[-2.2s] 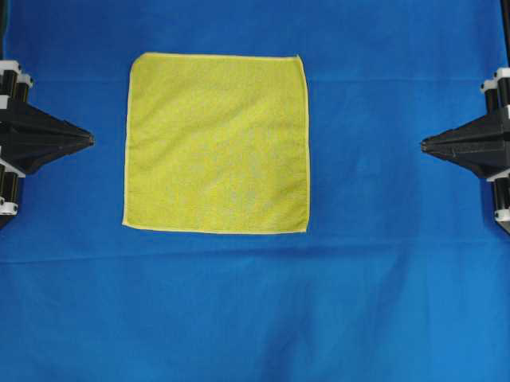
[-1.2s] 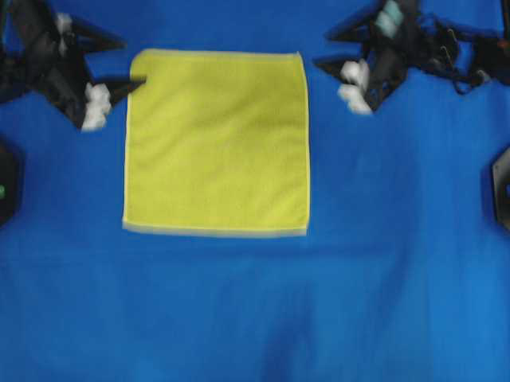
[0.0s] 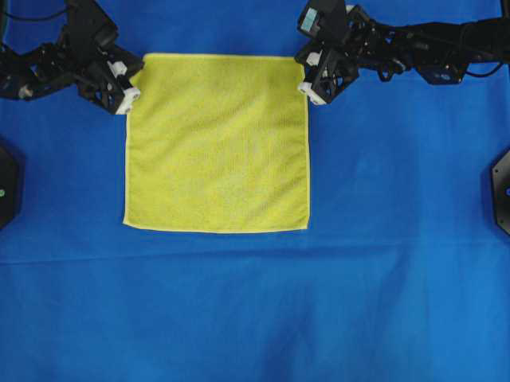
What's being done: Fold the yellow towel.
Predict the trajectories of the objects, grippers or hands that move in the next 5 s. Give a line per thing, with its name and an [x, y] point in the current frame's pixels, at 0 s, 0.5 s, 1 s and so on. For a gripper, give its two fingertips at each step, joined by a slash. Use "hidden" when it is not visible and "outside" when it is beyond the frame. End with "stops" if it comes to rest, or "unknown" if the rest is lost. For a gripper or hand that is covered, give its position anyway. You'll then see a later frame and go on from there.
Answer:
yellow towel: [217, 143] [218, 149] [219, 154] [217, 171] [217, 178] [217, 180] [219, 181] [220, 181] [220, 181] [223, 172] [226, 160]
robot's left gripper: [141, 61]/[145, 65] [138, 44]/[142, 49] [139, 74]/[142, 80] [137, 170]/[137, 177] [131, 210]/[131, 216] [138, 193]/[135, 236] [131, 153]/[134, 196] [128, 118]/[139, 158] [131, 126]/[142, 160] [132, 141]/[134, 147] [136, 137]/[138, 143]
robot's right gripper: [295, 63]/[302, 52] [292, 46]/[299, 35] [293, 67]/[299, 54] [304, 163]/[306, 148] [308, 199]/[310, 184] [307, 210]/[311, 176] [296, 191]/[304, 144] [288, 145]/[302, 104] [290, 149]/[304, 111] [294, 141]/[298, 128] [296, 133]/[301, 119]

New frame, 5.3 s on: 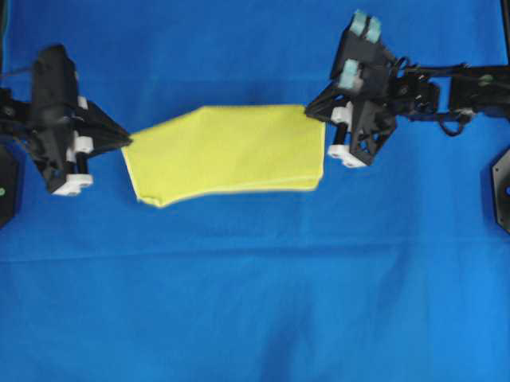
yellow towel: [229, 152] [246, 136] [264, 121] [288, 116] [323, 127] [352, 138] [325, 143] [309, 145] [302, 146] [295, 148] [290, 149]
robot's left gripper: [131, 137]/[132, 144] [125, 138]/[125, 146] [171, 184]/[169, 193] [271, 209]/[270, 218] [323, 217]/[323, 226] [384, 228]/[383, 237] [309, 225]/[309, 233] [276, 229]/[275, 237] [276, 222]/[272, 266] [250, 211]/[245, 254] [190, 145]/[189, 189]
robot's right gripper: [306, 121]/[310, 106] [316, 123]/[320, 107] [317, 54]/[325, 39] [289, 13]/outside [325, 20]/[333, 6] [363, 38]/[371, 24] [302, 50]/[308, 36] [274, 56]/[280, 42] [272, 67]/[290, 27] [286, 70]/[304, 28] [346, 105]/[361, 57]

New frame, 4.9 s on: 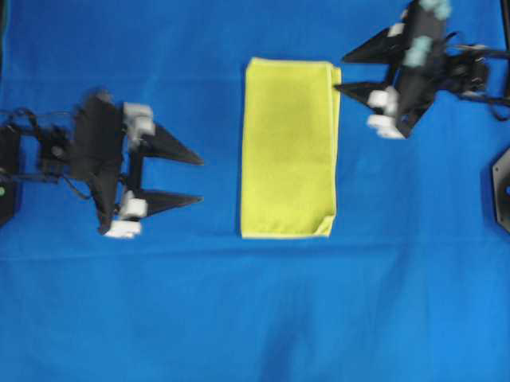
yellow towel: [290, 149] [290, 149] [290, 149] [290, 149] [290, 149] [290, 146] [291, 143] [292, 140] [292, 157] [291, 173] [291, 175]
robot's left gripper: [203, 160]/[200, 205] [150, 113]/[154, 155] [151, 110]/[155, 153] [202, 59]/[214, 98] [245, 41]/[259, 72] [255, 50]/[265, 69] [257, 57]/[260, 64] [257, 44]/[260, 52] [252, 112]/[253, 121] [249, 187]/[248, 195] [253, 195]/[252, 206]
robot's right gripper: [331, 99]/[347, 53] [385, 129]/[397, 82] [383, 129]/[394, 82] [358, 86]/[379, 46] [322, 82]/[341, 47] [325, 79]/[335, 61] [327, 74]/[334, 61] [329, 60]/[337, 47] [333, 113]/[340, 98] [331, 175]/[335, 159] [328, 186]/[331, 169]

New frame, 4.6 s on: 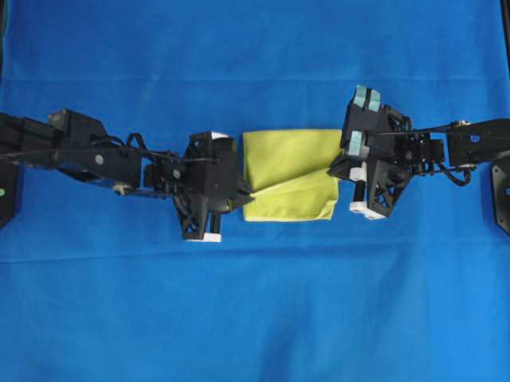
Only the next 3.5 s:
robot's left gripper: [251, 193]/[251, 201] [254, 189]/[252, 214] [239, 175]/[236, 210] [174, 156]/[170, 196] [92, 145]/[88, 185] [80, 148]/[75, 187] stops
robot's right gripper: [331, 179]/[335, 163] [327, 196]/[332, 166] [335, 213]/[339, 168] [400, 184]/[399, 129] [445, 186]/[442, 133] [441, 184]/[439, 134] stops

